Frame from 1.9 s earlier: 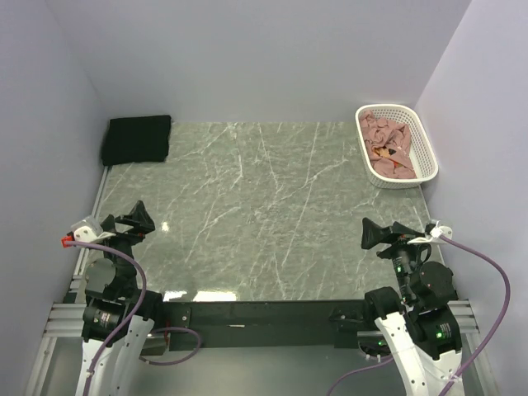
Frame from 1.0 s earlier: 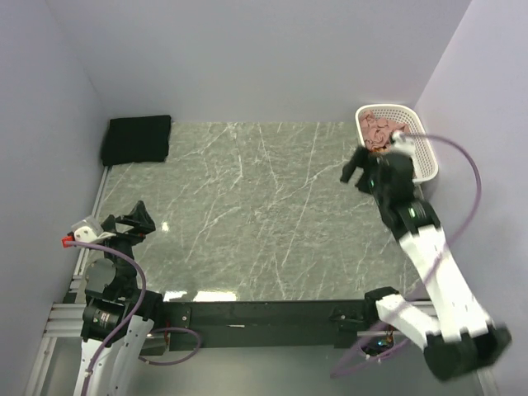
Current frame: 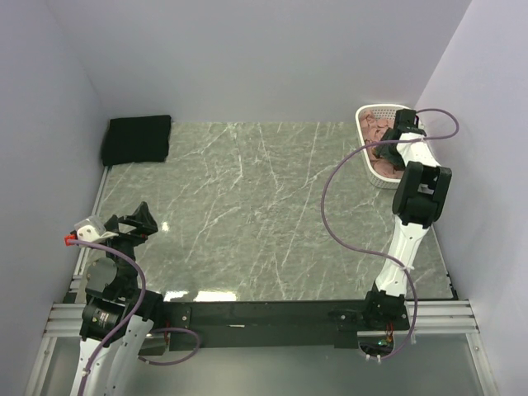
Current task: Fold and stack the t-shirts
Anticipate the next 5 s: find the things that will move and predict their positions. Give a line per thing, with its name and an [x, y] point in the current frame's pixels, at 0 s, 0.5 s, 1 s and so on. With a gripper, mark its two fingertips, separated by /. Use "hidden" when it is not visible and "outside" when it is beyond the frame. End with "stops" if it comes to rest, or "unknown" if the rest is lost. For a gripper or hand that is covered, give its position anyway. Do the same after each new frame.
pink printed t-shirt: [387, 147] [385, 146] [379, 137] [298, 200] [293, 209] [293, 210] [293, 210] [276, 220] [265, 224] stops
white perforated laundry basket: [396, 145] [394, 145] [393, 145] [381, 152] [377, 153] [376, 153] [375, 153] [364, 153] [385, 154] [393, 150] [395, 146]
robot's left gripper: [116, 214]/[143, 202] [116, 214]/[143, 202] [116, 215]/[143, 202] [120, 215]/[146, 202] [140, 209]/[166, 201] [214, 202]/[236, 197] [256, 217]/[274, 215] [216, 230]/[232, 222] [191, 234]/[207, 223] [185, 229]/[203, 216] [172, 216]/[192, 204]
robot's right gripper: [379, 159]/[395, 168] [391, 149]/[391, 149] [376, 65]/[376, 65] [205, 188]/[217, 181] [285, 192]/[304, 191] [376, 178]/[391, 197] [376, 182]/[385, 201] [394, 185]/[395, 188] [417, 185]/[417, 188] [418, 182]/[418, 184] [416, 169]/[418, 182]

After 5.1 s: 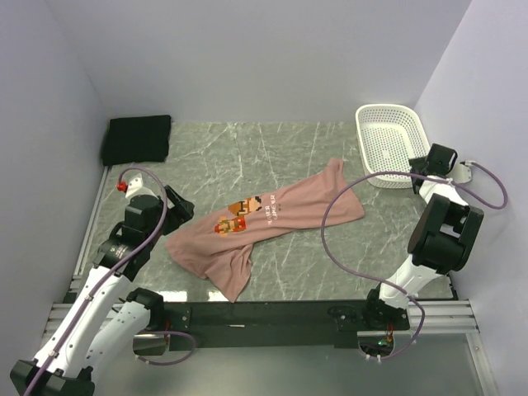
pink printed t-shirt: [264, 224] [264, 224] [264, 224] [259, 215] [257, 211] [256, 208] [256, 208] [257, 207] [270, 199] [276, 198] [274, 201]
robot's left gripper: [171, 217]/[192, 205] [179, 232]/[201, 219] [192, 253]/[206, 243] [185, 218]/[197, 207] [177, 199]/[198, 185] [201, 267]/[221, 259] [210, 272]/[227, 266] [222, 272]/[226, 271] [209, 240]/[209, 240] [191, 223]/[191, 223] [176, 215]/[176, 215]
robot's right gripper: [414, 165]/[417, 182] [363, 156]/[376, 173] [304, 215]/[319, 222] [305, 200]/[319, 208] [308, 185]/[323, 192] [315, 216]/[332, 220] [317, 224]/[335, 228] [317, 225]/[335, 229] [330, 226]/[348, 233] [341, 211]/[355, 225] [355, 214]/[355, 214]

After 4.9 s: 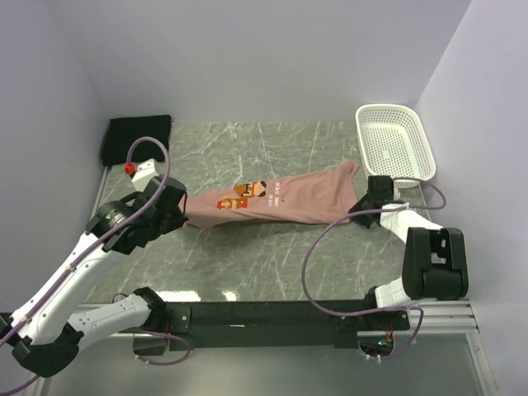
pink printed t-shirt: [274, 200] [272, 213] [274, 214] [274, 213] [268, 205] [265, 201] stops
robot's left gripper: [180, 216]/[180, 216] [171, 218]/[171, 218] [178, 215]/[178, 215] [172, 213]/[172, 213] [166, 207]/[166, 207] [172, 188]/[172, 188] stops
robot's right gripper: [351, 217]/[351, 217] [362, 176]/[376, 186] [343, 226]/[355, 235] [343, 226]/[343, 226] [363, 194]/[363, 194] [334, 161]/[344, 166] [334, 192]/[342, 200] [332, 190]/[340, 198] [335, 198]/[341, 205] [337, 194]/[340, 197] [336, 184]/[339, 188]

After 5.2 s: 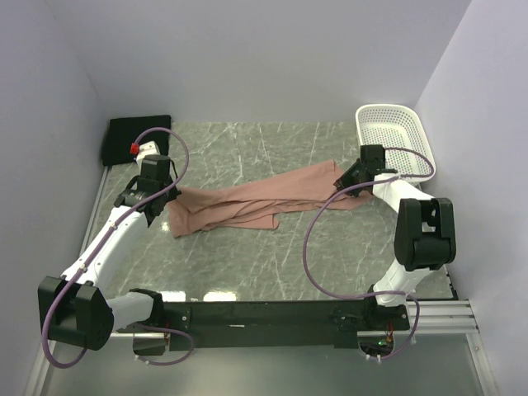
pink printed t-shirt: [264, 200] [264, 200] [260, 189] [243, 146] [224, 162] [243, 238] [259, 248] [259, 230] [261, 223] [261, 228] [261, 236]
robot's left gripper: [170, 189]/[170, 189] [170, 189]/[170, 189] [158, 172]/[158, 172] [105, 74]/[105, 74] outside [81, 104]/[81, 104] [173, 164]/[173, 164] [181, 146]/[181, 146] [181, 151]/[181, 151] [177, 164]/[177, 164] [175, 192]/[175, 192]
robot's right gripper: [336, 184]/[339, 187] [334, 194]/[336, 197] [342, 169]/[342, 169] [383, 98]/[383, 98] [437, 119]/[437, 119] [410, 131]/[410, 131] [354, 183]/[354, 183] [352, 153]/[352, 153] [350, 157]/[350, 157] [356, 162]/[356, 162] [356, 182]/[356, 182]

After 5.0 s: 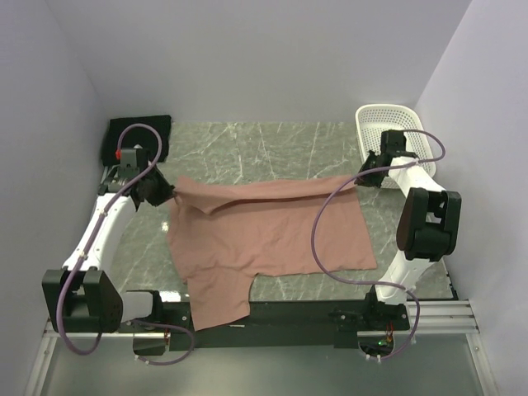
pink printed t-shirt: [261, 237] [261, 239] [261, 239] [259, 239] [257, 239] [254, 238] [247, 235] [246, 231] [246, 227] stops
robot's left gripper: [175, 194]/[175, 194] [182, 229]/[182, 229] [174, 235]/[185, 222] [167, 202]/[177, 191] [173, 202]/[182, 194] [162, 200]/[164, 198] [155, 201]/[157, 199] [152, 198]/[154, 196] [149, 193]/[159, 184] [143, 172]/[154, 163] [164, 192]/[172, 186]
robot's right gripper: [357, 183]/[357, 183] [359, 198]/[359, 198] [356, 195]/[365, 201] [350, 176]/[358, 181] [340, 180]/[347, 184] [336, 180]/[342, 184] [328, 176]/[331, 178] [335, 176]/[335, 176] [336, 169]/[341, 171] [330, 179]/[334, 181] [332, 190]/[334, 191]

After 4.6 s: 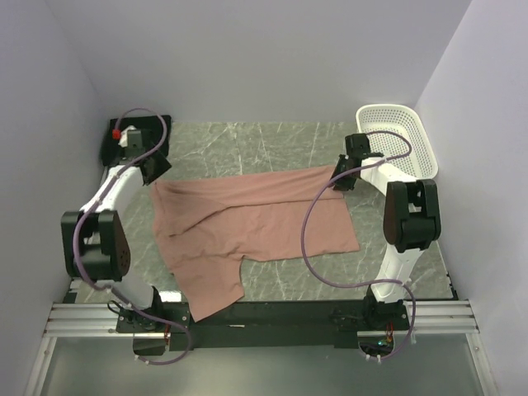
robot's left gripper: [155, 176]/[166, 168] [160, 189]/[169, 183] [152, 190]/[169, 177] [177, 196]/[196, 189] [192, 228]/[201, 224] [189, 228]/[198, 224] [186, 213]/[194, 209] [181, 203]/[191, 198] [184, 211]/[196, 203] [189, 217]/[198, 210] [192, 215]/[196, 212]
robot's right gripper: [330, 186]/[334, 188] [334, 190]/[336, 191] [338, 190]/[341, 192] [317, 200]/[327, 202] [301, 226]/[310, 227] [297, 226]/[306, 227] stops

